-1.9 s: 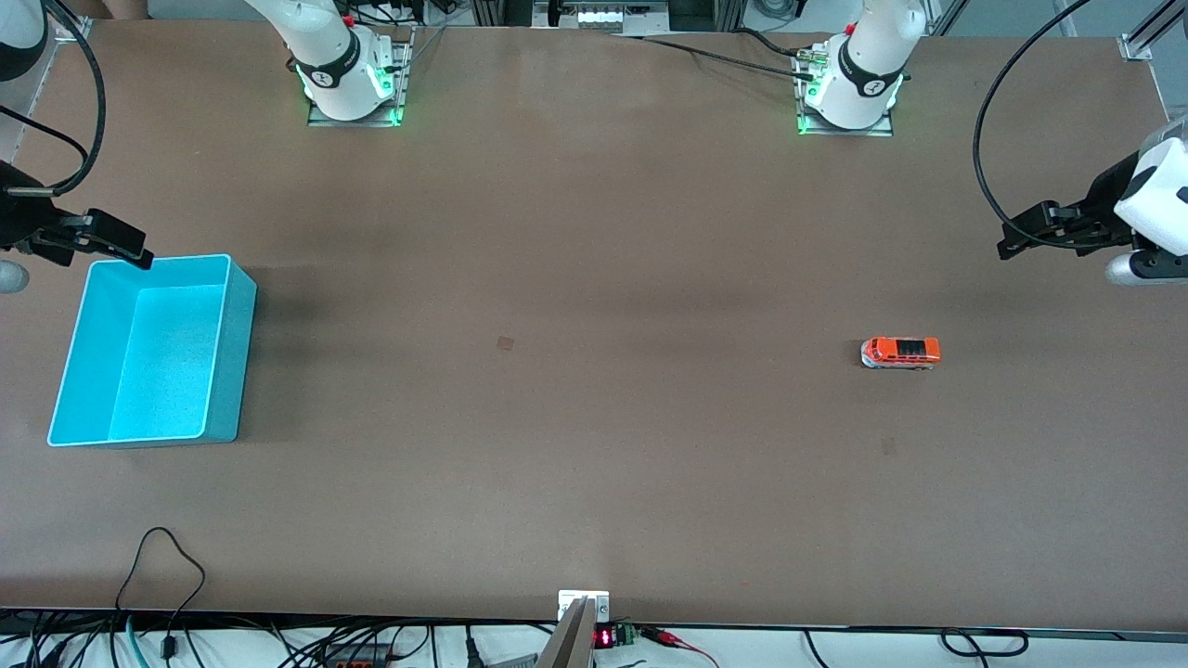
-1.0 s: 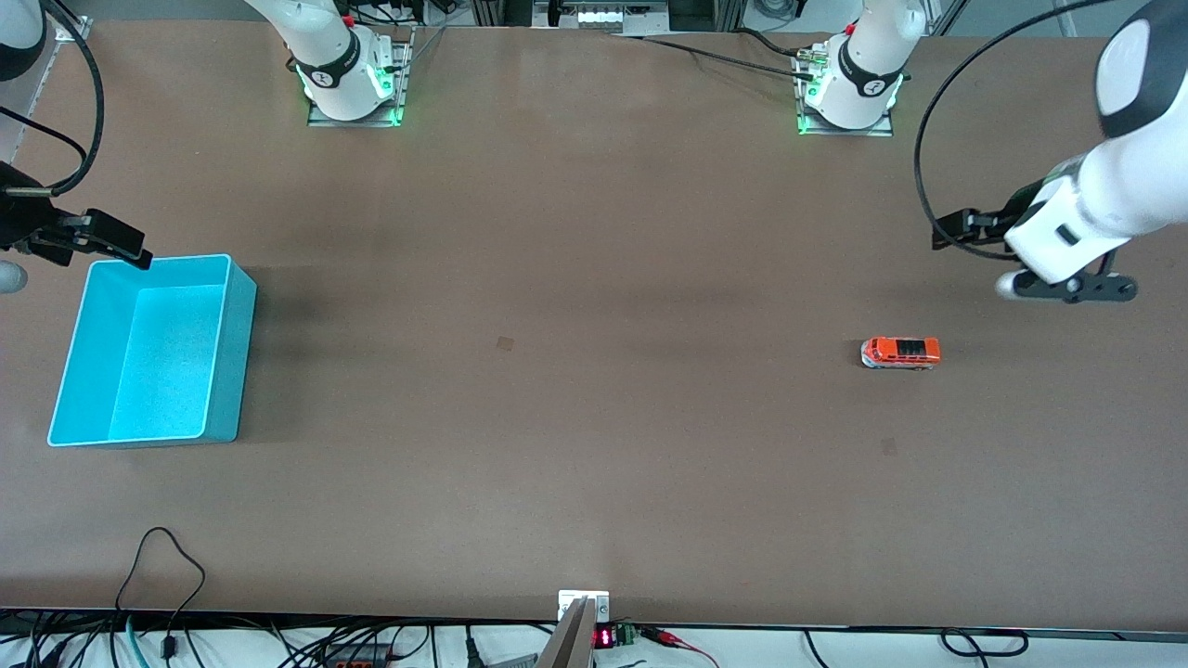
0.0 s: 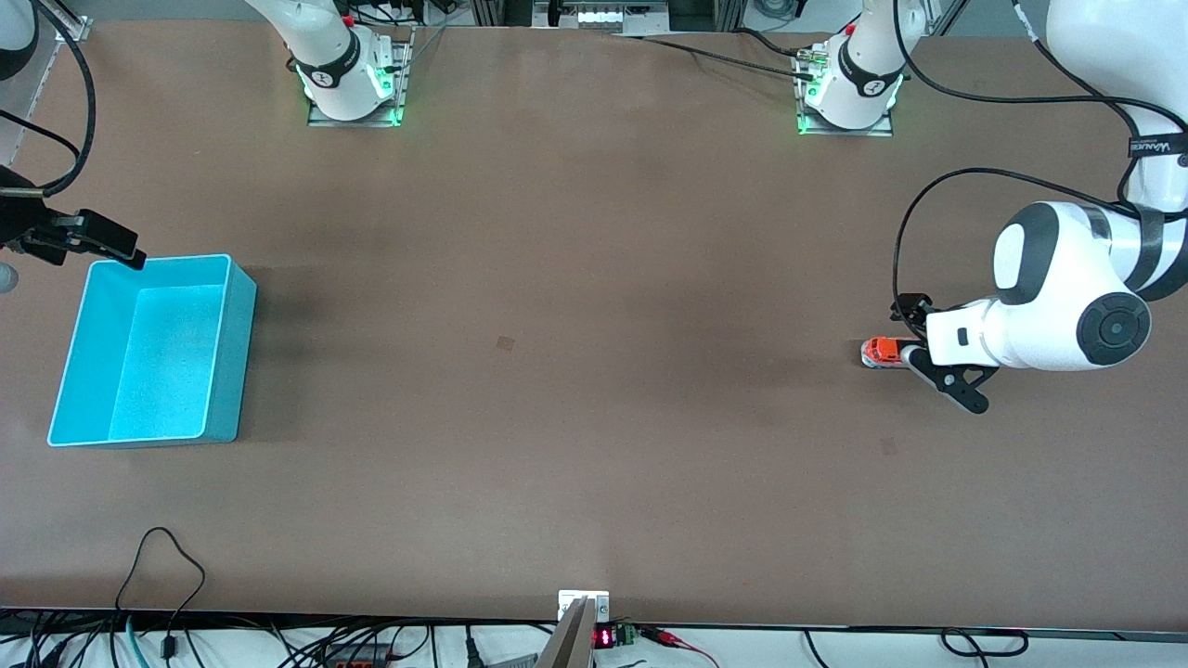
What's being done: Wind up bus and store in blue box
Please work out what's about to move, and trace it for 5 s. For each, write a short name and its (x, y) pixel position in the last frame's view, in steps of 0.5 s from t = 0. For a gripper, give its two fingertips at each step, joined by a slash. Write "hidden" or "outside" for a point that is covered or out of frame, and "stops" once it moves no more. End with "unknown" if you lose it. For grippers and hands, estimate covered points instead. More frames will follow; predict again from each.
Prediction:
orange toy bus: (900, 353) (900, 353) (900, 353) (900, 353) (900, 353) (900, 353) (900, 353) (907, 354) (939, 356) (983, 354) (997, 349)
robot's left gripper: (896, 315)/(939, 349) (910, 320)/(926, 369) (910, 327)/(914, 375) (911, 329)/(916, 377) (905, 330)/(910, 374) (903, 339)/(906, 366) (903, 340)/(906, 366) (904, 340)/(907, 366) (942, 342)/(947, 368) (987, 341)/(993, 368) (1001, 329)/(1008, 361)
robot's right gripper: (70, 259)/(141, 264) (72, 260)/(144, 264) (72, 260)/(144, 264) (72, 260)/(143, 264) (79, 255)/(149, 259) (101, 249)/(168, 253) (104, 249)/(172, 253) (108, 245)/(175, 248) stops

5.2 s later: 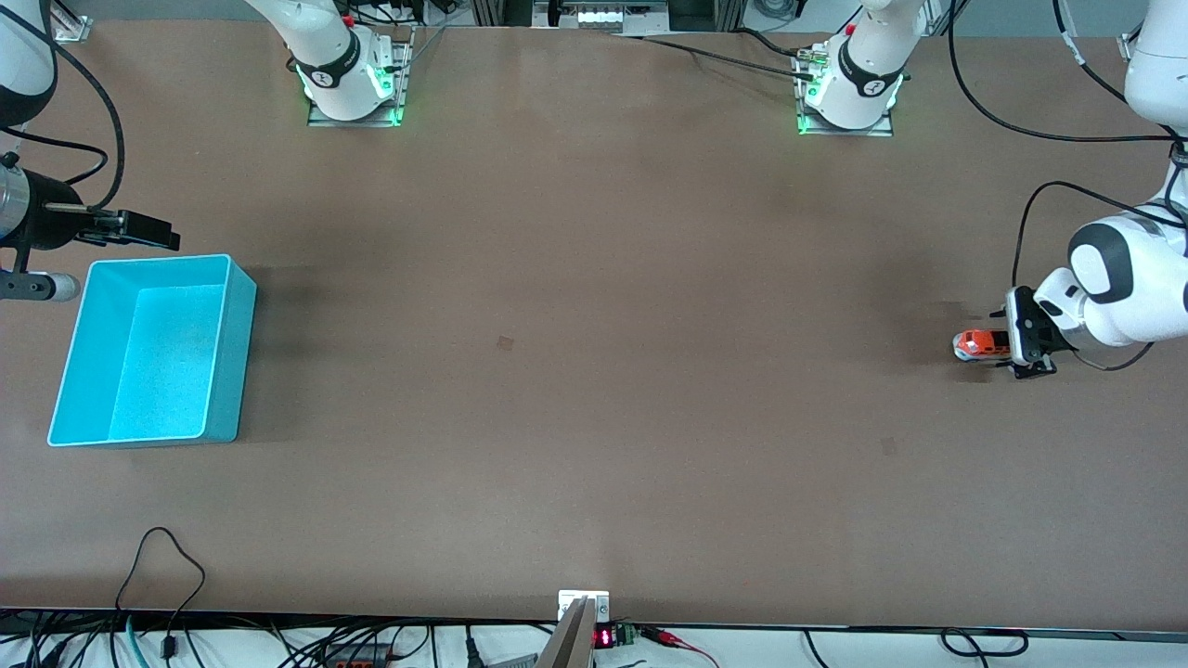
orange toy bus: (991, 345) (906, 347) (755, 353) (512, 360) (398, 365) (287, 369) stops
robot's left gripper: (995, 319)/(1000, 363) (1009, 319)/(1012, 369) (998, 328)/(1003, 380) (952, 335)/(971, 388) (942, 352)/(989, 396) (955, 372)/(1017, 390) (1004, 344)/(1069, 344) (1020, 308)/(1088, 306) (1018, 300)/(1086, 298) (1003, 264)/(1071, 262) (1004, 259)/(1072, 257)
robot's right gripper: (112, 240)/(177, 244) (118, 240)/(181, 244) (118, 240)/(181, 244) (119, 240)/(182, 244) (119, 240)/(183, 244) (121, 241)/(184, 244) (152, 244)/(214, 243) (208, 279)/(267, 268) (218, 321)/(264, 288) (242, 359)/(266, 311) (271, 377)/(280, 330)

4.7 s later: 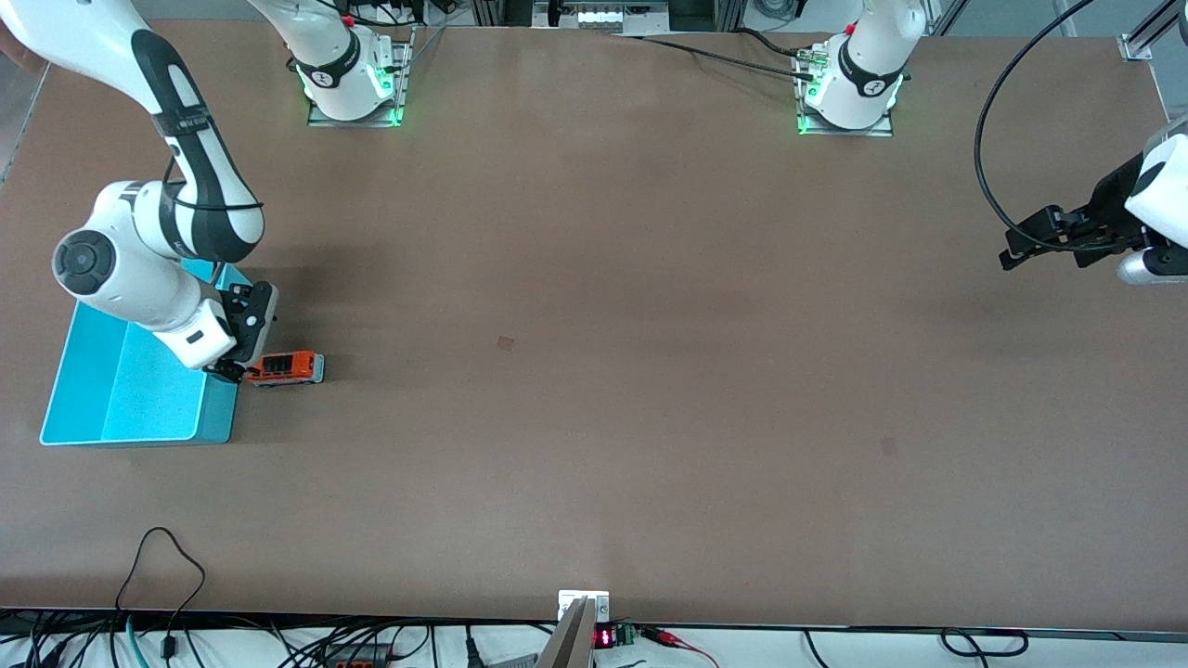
orange toy bus: (284, 369) (284, 369) (287, 367) (265, 358) (206, 341) (148, 323) (153, 328) (163, 328) stops
robot's right gripper: (257, 371)/(271, 323) (277, 381)/(285, 334) (290, 378)/(294, 351) (306, 375)/(321, 350) (221, 336)/(250, 323) (138, 333)/(169, 327) (145, 336)/(174, 334) (154, 334)/(183, 331) (108, 343)/(161, 334) (40, 320)/(106, 302) (54, 263)/(126, 248)

